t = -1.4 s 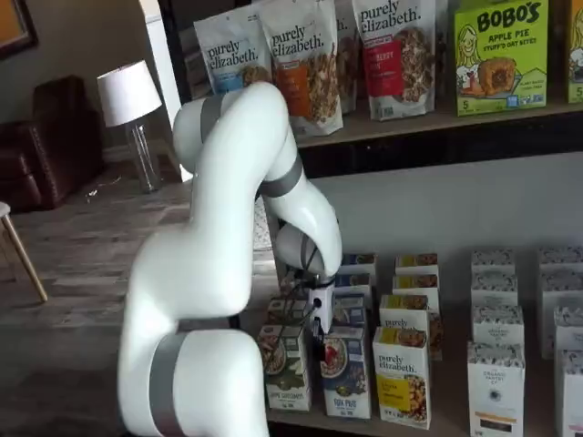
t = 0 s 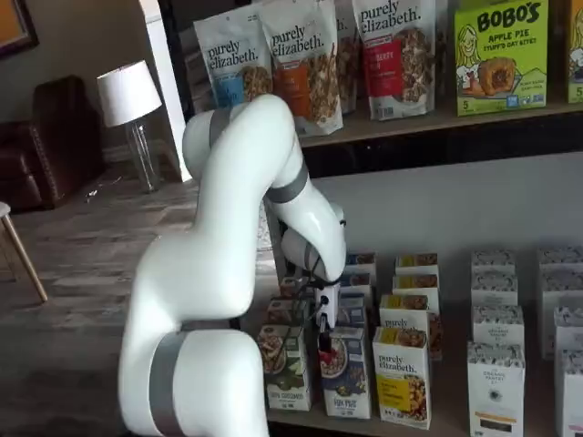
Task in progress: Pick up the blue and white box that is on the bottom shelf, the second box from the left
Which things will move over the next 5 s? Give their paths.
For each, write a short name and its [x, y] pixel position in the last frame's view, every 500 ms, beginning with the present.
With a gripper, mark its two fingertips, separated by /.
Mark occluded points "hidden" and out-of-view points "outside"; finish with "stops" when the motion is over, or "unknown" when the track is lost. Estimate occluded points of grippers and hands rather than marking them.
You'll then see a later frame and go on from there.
blue and white Flax Plus box: [345, 373] [345, 373] [345, 373] [345, 373] [345, 374] [345, 375] [344, 378] [343, 379] [336, 380] [326, 383] [315, 386]
gripper: [326, 348]/[332, 319] [332, 346]/[338, 318] [336, 351]/[341, 325] [336, 357]/[342, 332] [337, 355]/[341, 335] [336, 356]/[341, 336] [337, 354]/[340, 340] [336, 354]/[339, 341] [329, 355]/[332, 341] [320, 364]/[324, 350] [307, 365]/[312, 351]

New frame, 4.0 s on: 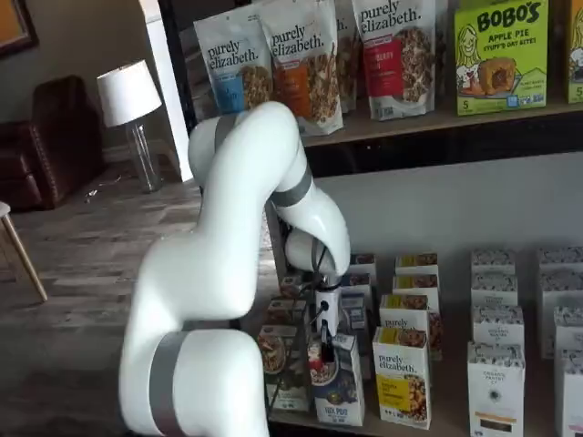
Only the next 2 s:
blue and white Flax Plus box: [336, 380] [326, 383] [315, 386] [303, 371] [293, 349]
gripper: [329, 355]/[332, 341] [320, 364]/[324, 350] [307, 365]/[312, 351] [290, 343]/[296, 328] [279, 314]/[285, 299]

